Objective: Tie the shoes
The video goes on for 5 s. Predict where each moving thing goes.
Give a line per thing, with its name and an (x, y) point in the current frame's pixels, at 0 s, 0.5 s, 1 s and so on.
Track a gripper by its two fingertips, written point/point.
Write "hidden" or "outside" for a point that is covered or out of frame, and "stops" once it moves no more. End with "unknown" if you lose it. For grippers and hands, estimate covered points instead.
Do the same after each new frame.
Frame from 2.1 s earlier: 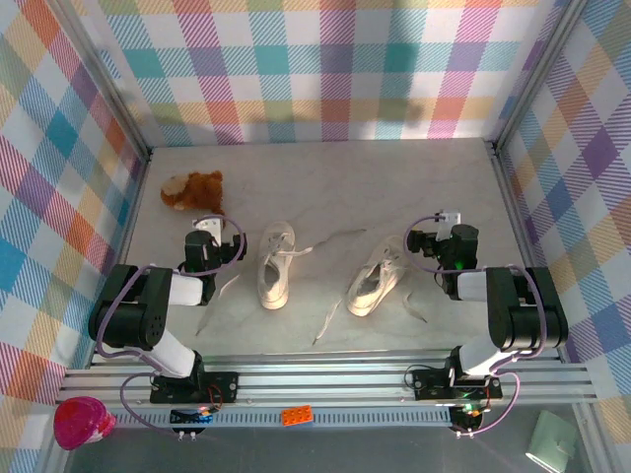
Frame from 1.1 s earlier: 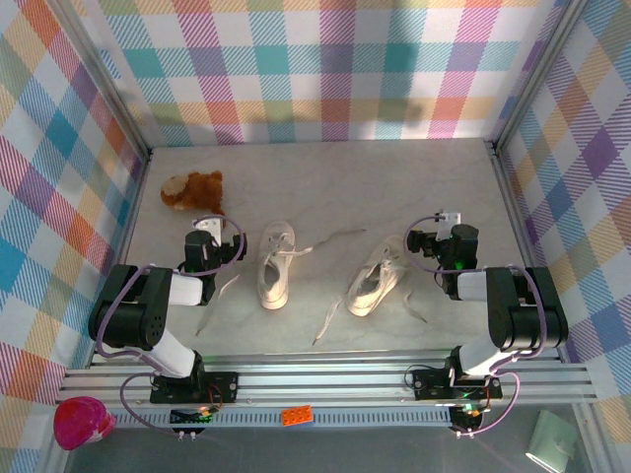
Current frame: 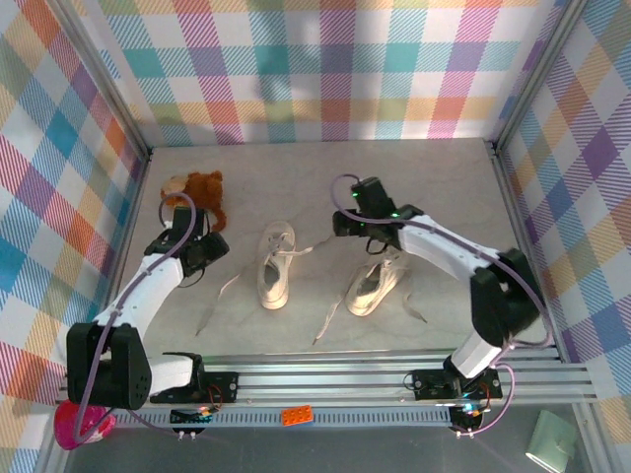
white shoelace: (279, 255) (279, 255) (279, 255) (281, 253) (287, 246) (291, 242) (288, 243) (279, 242) (283, 244) (291, 251) (293, 252)
robot's left gripper: (196, 261)/(218, 247) (208, 293)/(222, 278) (216, 301)/(229, 287) (226, 263)/(226, 263) (268, 215)/(269, 215) (300, 213)/(301, 213) (271, 204)/(285, 205) (243, 220)/(257, 215) (256, 209)/(270, 206) (298, 222)/(310, 223) (309, 230)/(319, 233)
robot's right gripper: (342, 222)/(370, 219) (330, 233)/(360, 237) (328, 235)/(356, 239) (330, 235)/(352, 238) (338, 236)/(339, 236) (327, 219)/(327, 219) (306, 215)/(306, 215) (276, 233)/(277, 233) (308, 224)/(308, 224) (333, 251)/(334, 251) (334, 251)/(335, 251)

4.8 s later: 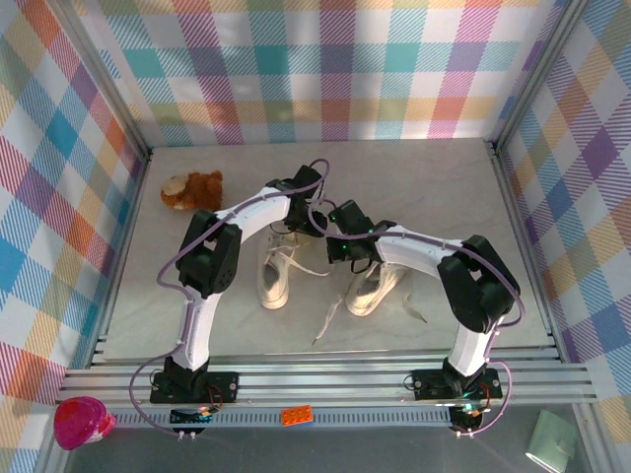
white shoelace: (294, 252) (293, 252) (276, 237) (269, 236) (269, 235) (278, 235) (283, 236) stops
robot's left gripper: (305, 229)/(319, 232) (308, 231)/(308, 231) (232, 194)/(233, 194) (215, 206)/(216, 206) (231, 197)/(231, 196) (297, 208)/(298, 208) (261, 209)/(271, 212) (282, 222)/(290, 229) (280, 233)/(288, 242) stops
robot's right gripper: (334, 250)/(334, 250) (334, 247)/(334, 247) (296, 200)/(296, 200) (259, 220)/(261, 218) (274, 204)/(288, 200) (319, 224)/(333, 220) (319, 221)/(329, 218) (326, 219)/(336, 217) stops

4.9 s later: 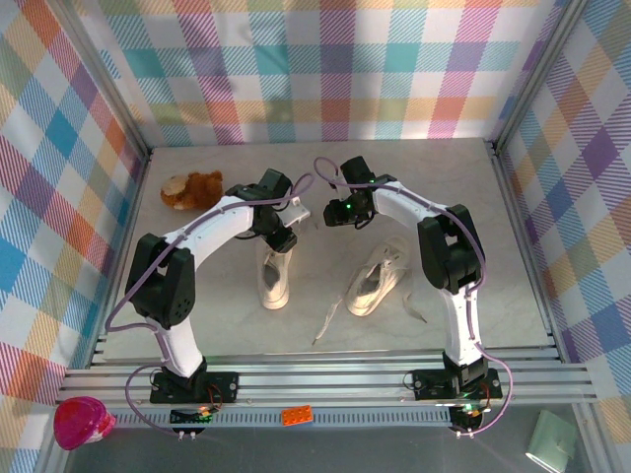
robot's left gripper: (280, 236)/(289, 245) (279, 241)/(283, 246) (269, 227)/(270, 227) (254, 229)/(259, 230) (253, 229)/(263, 232) (253, 229)/(264, 231) (257, 226)/(269, 229) (275, 240)/(284, 246) (283, 250)/(287, 255) (285, 241)/(285, 242) (286, 241)/(287, 241)
robot's right gripper: (328, 222)/(339, 220) (328, 223)/(339, 221) (317, 215)/(327, 213) (311, 217)/(321, 213) (311, 223)/(320, 215) (309, 244)/(309, 244) (312, 227)/(312, 227) (313, 235)/(314, 235) (315, 227)/(316, 227) (313, 238)/(314, 238) (291, 230)/(291, 230)

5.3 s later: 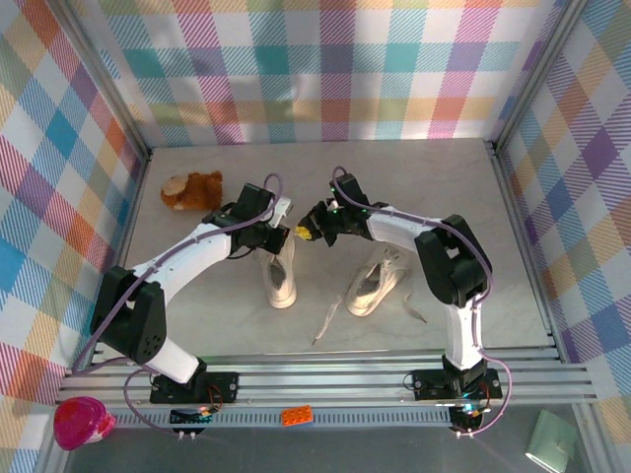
robot's left gripper: (282, 237)/(282, 237) (284, 234)/(285, 234) (283, 232)/(289, 234) (265, 237)/(268, 237) (276, 240)/(282, 240) (277, 240)/(287, 239) (285, 235)/(285, 235) (276, 230)/(276, 230) (267, 250)/(267, 250) (261, 246)/(268, 247) (271, 247)/(280, 248)
robot's right gripper: (297, 231)/(297, 231) (293, 232)/(293, 232) (285, 235)/(286, 235) (285, 234)/(285, 235) (284, 234)/(284, 235) (285, 234)/(285, 234) (286, 230)/(286, 231) (283, 228)/(285, 234) (299, 212)/(306, 225) (288, 215)/(301, 222) (281, 231)/(294, 233)

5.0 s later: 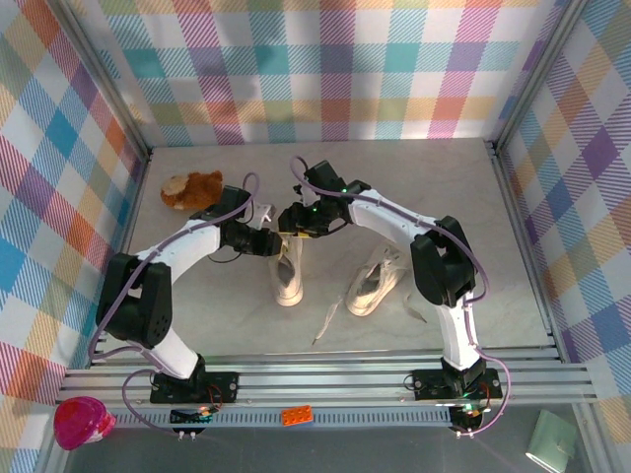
robot's left gripper: (271, 247)/(280, 248) (271, 238)/(280, 239) (276, 240)/(284, 241) (271, 235)/(272, 235) (268, 238)/(268, 238) (271, 238)/(271, 238) (272, 236)/(272, 236) (257, 232)/(268, 226) (247, 231)/(259, 219) (262, 231)/(268, 226) (241, 215)/(241, 215)
robot's right gripper: (281, 231)/(294, 233) (284, 229)/(291, 230) (287, 228)/(293, 229) (291, 232)/(298, 233) (287, 245)/(295, 242) (277, 248)/(282, 237) (268, 247)/(273, 235) (272, 239)/(272, 238) (274, 241)/(274, 241) (274, 242)/(275, 241) (300, 224)/(301, 223)

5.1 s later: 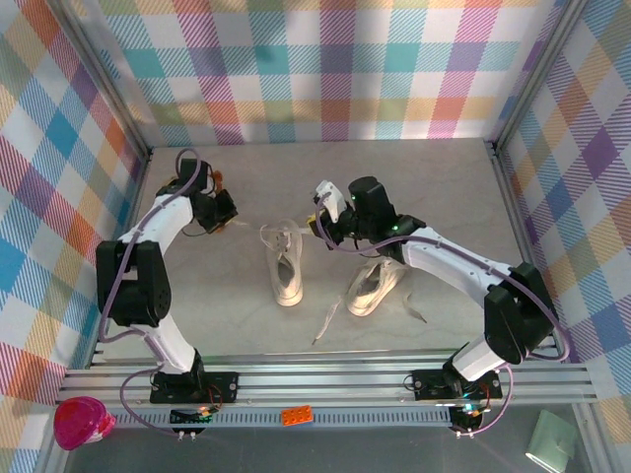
white shoelace: (279, 235) (285, 245) (281, 254) (280, 257) (280, 258) (281, 260) (281, 260) (282, 258) (286, 254) stops
robot's left gripper: (233, 216)/(233, 216) (200, 256)/(200, 256) (178, 279)/(178, 278) (173, 284)/(174, 283) (185, 281)/(186, 280) (207, 261)/(225, 261) (237, 271)/(251, 281) (244, 262)/(245, 263) (262, 235)/(263, 235) (265, 231)/(265, 231) (267, 233)/(268, 233)
robot's right gripper: (309, 222)/(309, 222) (374, 224)/(375, 224) (387, 243)/(387, 243) (388, 247)/(389, 247) (377, 244)/(380, 242) (362, 241)/(374, 233) (348, 254)/(359, 244) (345, 249)/(355, 240) (342, 248)/(353, 242) (346, 244)/(362, 245) (339, 254)/(357, 256)

